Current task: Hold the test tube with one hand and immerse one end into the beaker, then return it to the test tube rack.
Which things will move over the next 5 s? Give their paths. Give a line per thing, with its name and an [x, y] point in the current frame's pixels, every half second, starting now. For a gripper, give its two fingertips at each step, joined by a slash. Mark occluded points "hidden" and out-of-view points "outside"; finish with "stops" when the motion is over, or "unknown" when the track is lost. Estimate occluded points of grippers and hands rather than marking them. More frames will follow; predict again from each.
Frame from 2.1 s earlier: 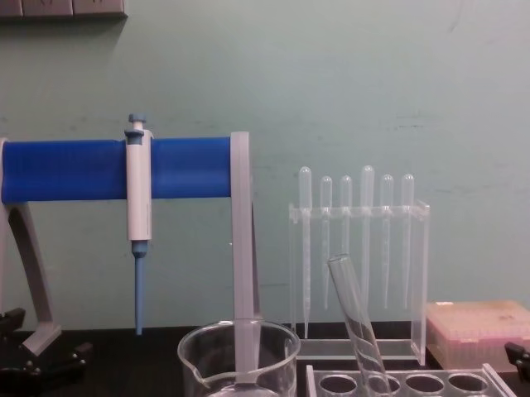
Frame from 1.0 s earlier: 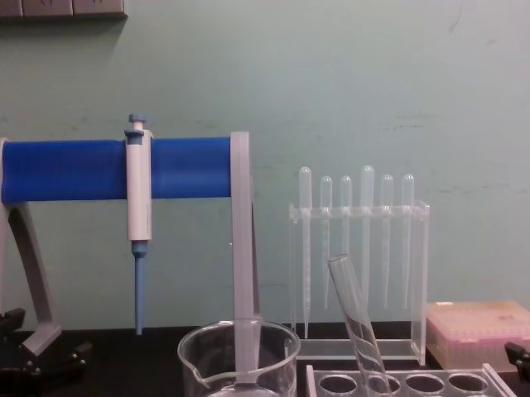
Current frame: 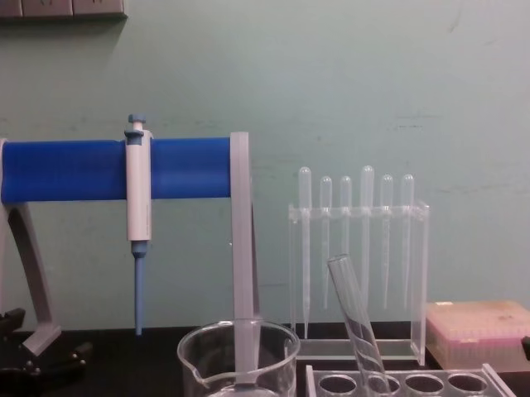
glass test tube: [373, 370] [373, 370] [373, 370] [373, 370] [373, 370] [384, 313] [394, 245] stops
robot's right gripper: outside [436, 363]/[483, 306] [330, 350]/[375, 300] [317, 339]/[354, 302] [328, 334]/[344, 317] [347, 279]/[359, 271] [366, 193]/[380, 189] [365, 198]/[378, 193] stops

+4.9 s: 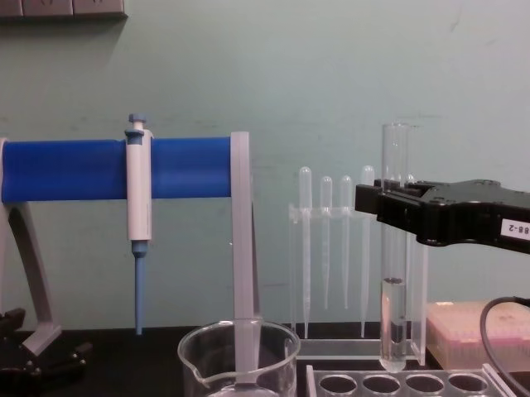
glass test tube: [394, 247] [394, 247] [394, 247] [394, 247] [394, 247] [386, 240] [364, 221] [343, 203] [301, 247] [258, 291] [245, 331]
robot's right gripper: [365, 200]/[378, 195] [365, 200]/[378, 195] [365, 200]/[378, 195] [365, 200]/[378, 195] [365, 200]/[378, 195] [365, 200]/[378, 195] [365, 200]/[378, 195] [314, 156]/[328, 151] [230, 149]/[245, 145] [216, 238]/[230, 231] [218, 285]/[231, 277]

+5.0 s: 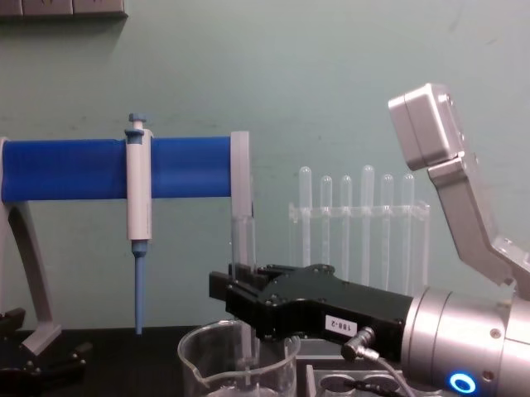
robot's right gripper: [218, 285]/[231, 277] [209, 295]/[223, 286] stops

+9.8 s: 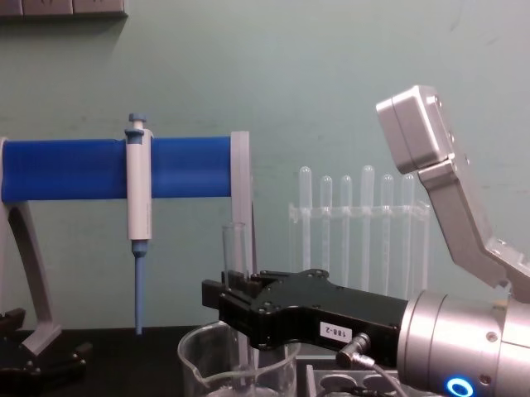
glass test tube: [240, 337] [240, 337] [240, 337] [240, 337] [240, 337] [241, 306] [243, 252] [244, 199] [312, 169] [375, 218] [390, 284]
robot's right gripper: [211, 293]/[225, 285] [211, 293]/[225, 285] [211, 293]/[225, 285] [211, 293]/[225, 285] [211, 293]/[225, 285] [211, 293]/[225, 285] [211, 293]/[225, 285] [204, 201]/[219, 194] [288, 77]/[303, 74] [364, 195]/[378, 190] [357, 234]/[371, 227]

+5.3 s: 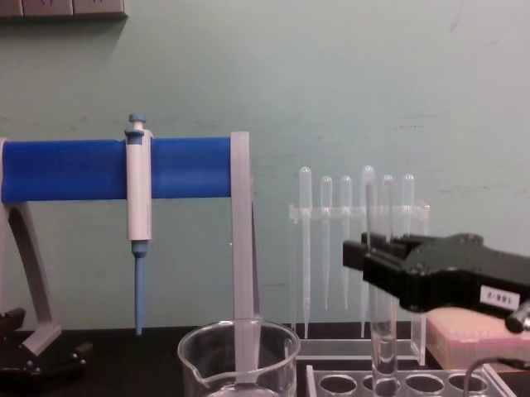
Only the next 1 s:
glass test tube: [383, 303] [383, 348] [377, 365]
robot's right gripper: [351, 258]/[364, 251] [351, 304]/[364, 296] [348, 328]/[376, 306]

